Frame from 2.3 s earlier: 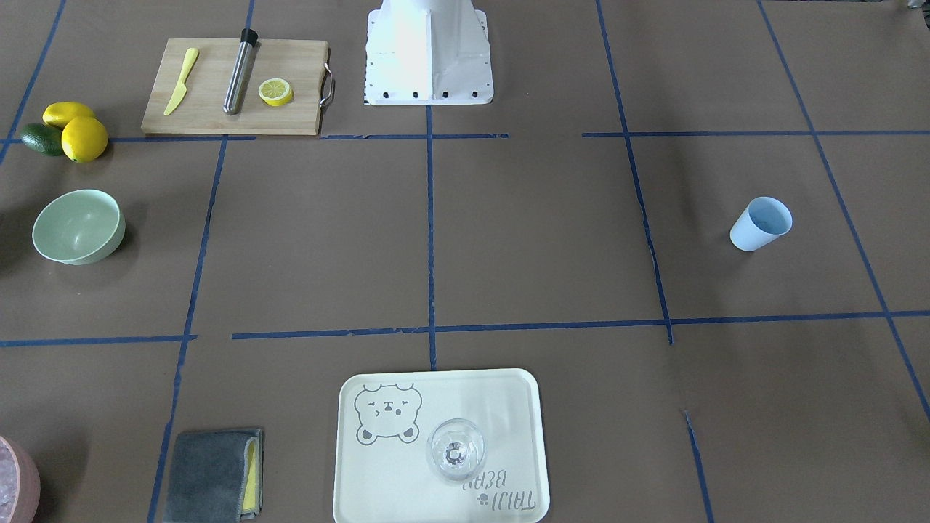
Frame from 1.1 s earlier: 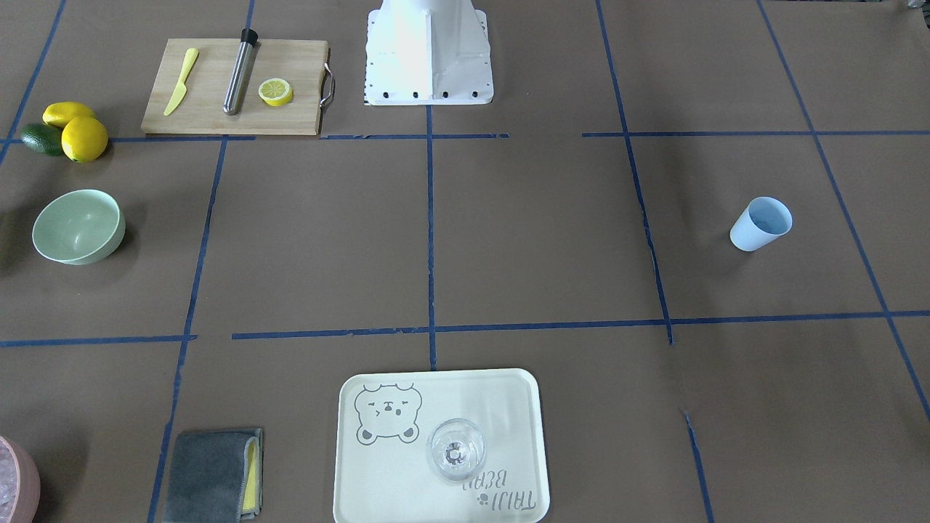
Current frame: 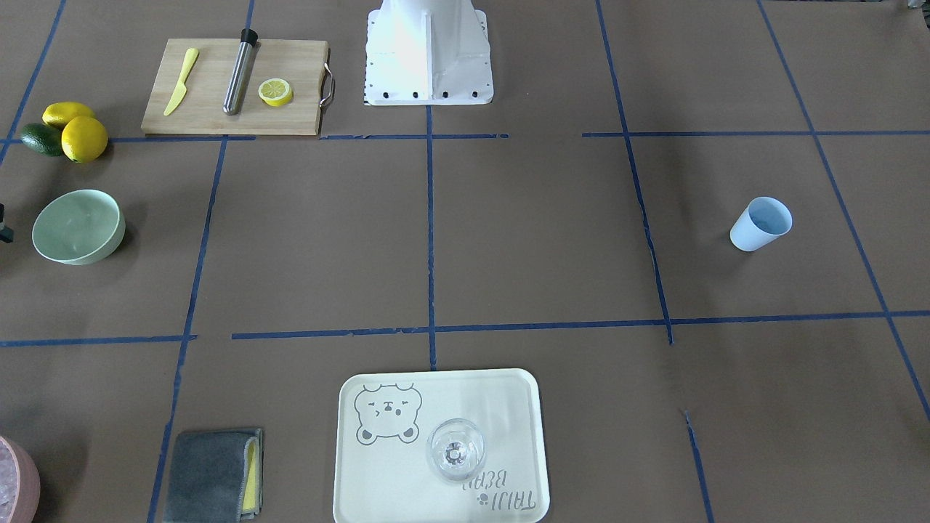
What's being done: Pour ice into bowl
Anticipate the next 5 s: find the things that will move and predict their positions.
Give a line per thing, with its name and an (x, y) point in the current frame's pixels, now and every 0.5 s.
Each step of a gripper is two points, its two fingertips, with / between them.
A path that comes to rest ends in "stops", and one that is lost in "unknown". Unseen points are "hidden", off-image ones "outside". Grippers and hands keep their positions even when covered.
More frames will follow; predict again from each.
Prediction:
light green bowl: (78, 227) (78, 227) (107, 232) (200, 250) (292, 258) (382, 250) (473, 241) (541, 234) stops
robot's right gripper: (9, 240)/outside (62, 251)/(12, 267) (58, 256)/(46, 260) (98, 276)/(96, 277) (309, 276)/(307, 277) (474, 246)/(471, 246) (508, 239)/(504, 239) (522, 235)/(480, 239) (393, 238)/(331, 243) (136, 273)/(61, 296) outside

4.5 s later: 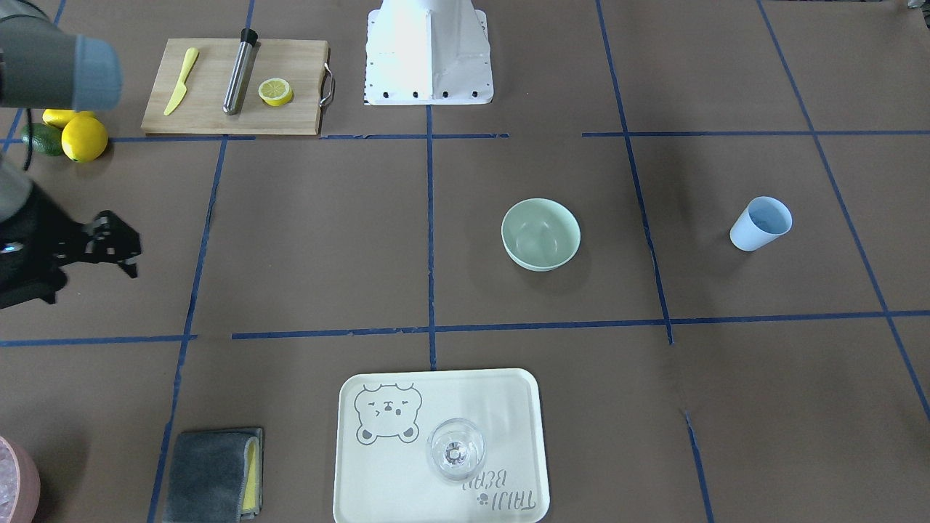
robot's left gripper: outside outside outside outside/(878, 214) (844, 190)/(791, 175) (808, 179)/(759, 169) (796, 192)/(749, 189) (785, 211)/(738, 209) (779, 220)/(733, 219) (782, 225)/(736, 224) (783, 232)/(737, 232)
robot's right gripper: (134, 273)/(59, 296) outside outside outside stops

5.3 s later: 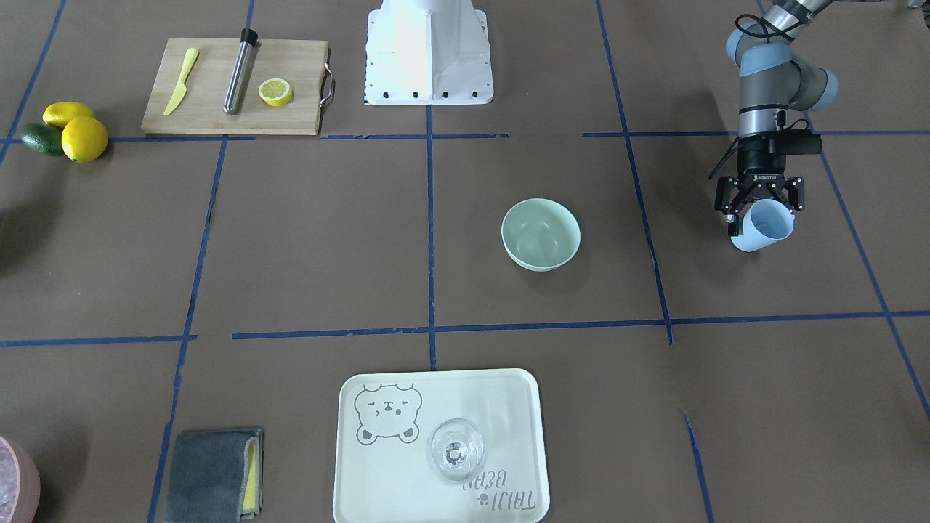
light blue cup: (763, 225) (767, 223) (771, 221) (773, 219) (764, 220) (757, 223) (756, 235) (755, 246) (728, 247) (662, 233) (619, 226)
clear ice cubes: hidden hidden hidden hidden hidden (754, 229) (754, 240) (753, 251) (753, 257) hidden hidden
robot's left gripper: (781, 236)/(735, 236) (780, 238)/(735, 239) (773, 245)/(739, 246) (784, 239)/(748, 236) (770, 243)/(730, 231) (760, 252)/(721, 232) (767, 256)/(727, 237) (789, 270)/(744, 255) (747, 275)/(702, 270) (686, 251)/(648, 250) (626, 245)/(602, 246)

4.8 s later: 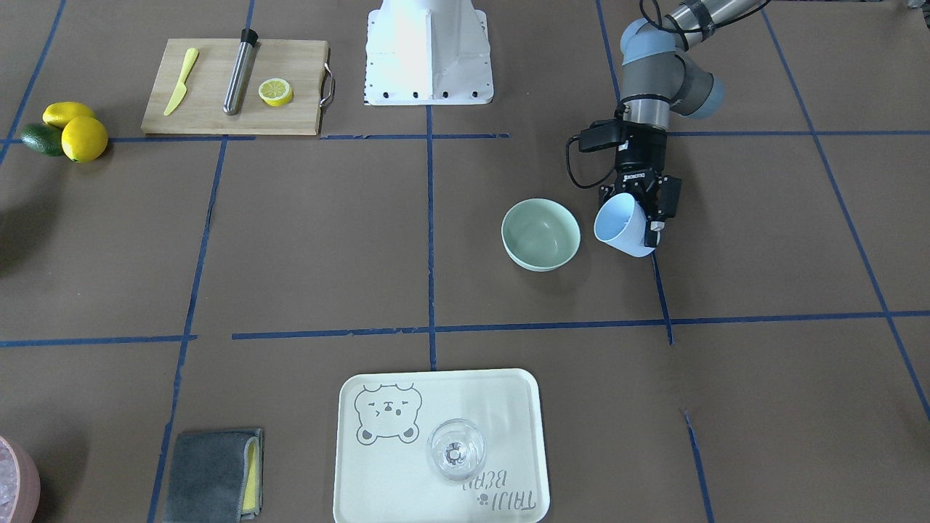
light blue cup: (625, 225) (611, 227) (597, 228) (583, 229) (581, 230) (583, 227) (586, 222) (590, 217) (597, 213) (592, 212) (584, 212)
robot's left gripper: (646, 248)/(617, 248) (616, 244)/(600, 247) (594, 245)/(591, 248) (586, 247)/(591, 251) (585, 247)/(593, 251) (585, 246)/(596, 250) (590, 245)/(601, 250) (593, 233)/(601, 241) (607, 228)/(604, 238) (602, 233)/(577, 233) (595, 240)/(560, 229)

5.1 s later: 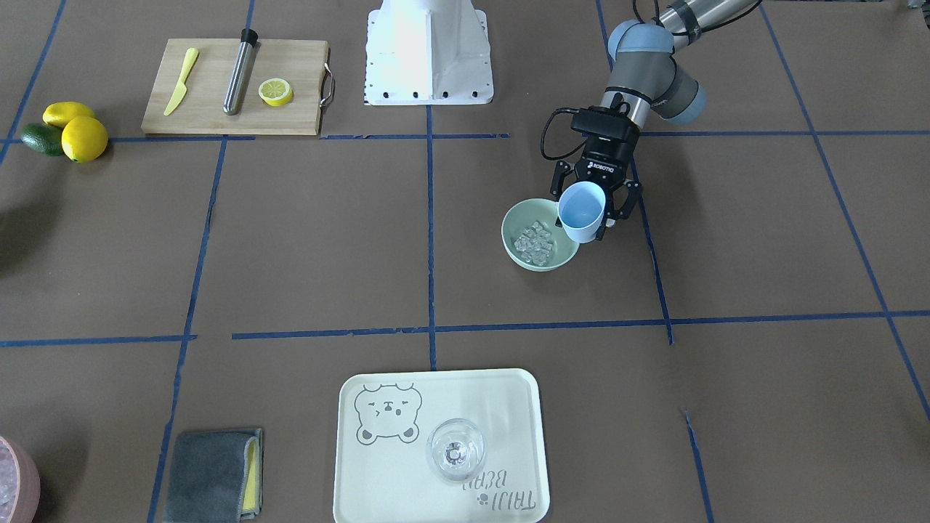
light blue cup: (583, 212) (652, 218) (722, 223) (791, 229) (808, 231) (813, 235) (815, 239) (812, 243) (801, 244) (794, 244) (786, 244)
robot's left gripper: (597, 241)/(561, 230) (651, 254)/(615, 244) (749, 253)/(712, 248) (802, 251)/(763, 248) (815, 252)/(777, 250) (829, 254)/(791, 253) (836, 258)/(799, 258) (816, 263)/(781, 263) (808, 263)/(773, 263) (816, 257)/(767, 255) (812, 252)/(761, 247)

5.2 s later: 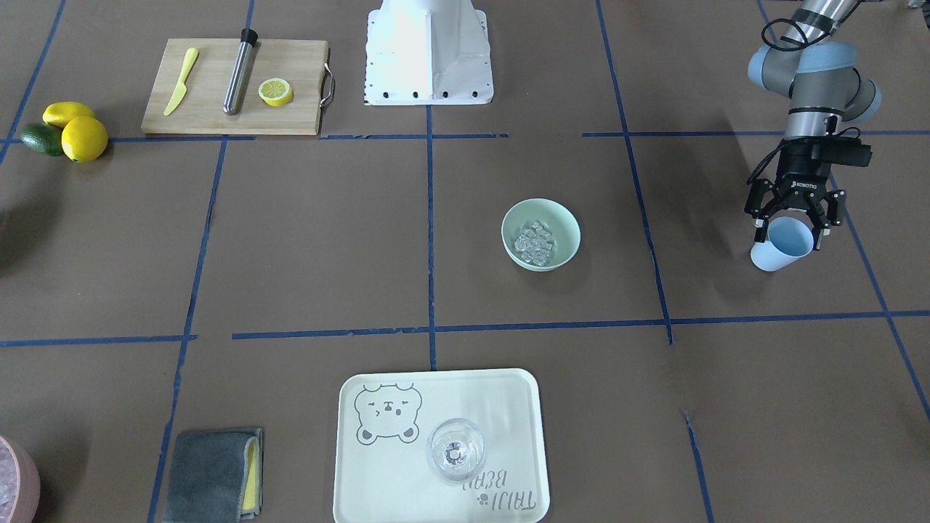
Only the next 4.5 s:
robot's left gripper: (812, 249)/(761, 243) (854, 252)/(796, 243) (896, 250)/(833, 238) outside/(889, 229) outside outside outside outside outside outside
robot's right gripper: outside outside outside outside outside outside outside outside (118, 212)/(58, 232) (364, 216)/(308, 232)

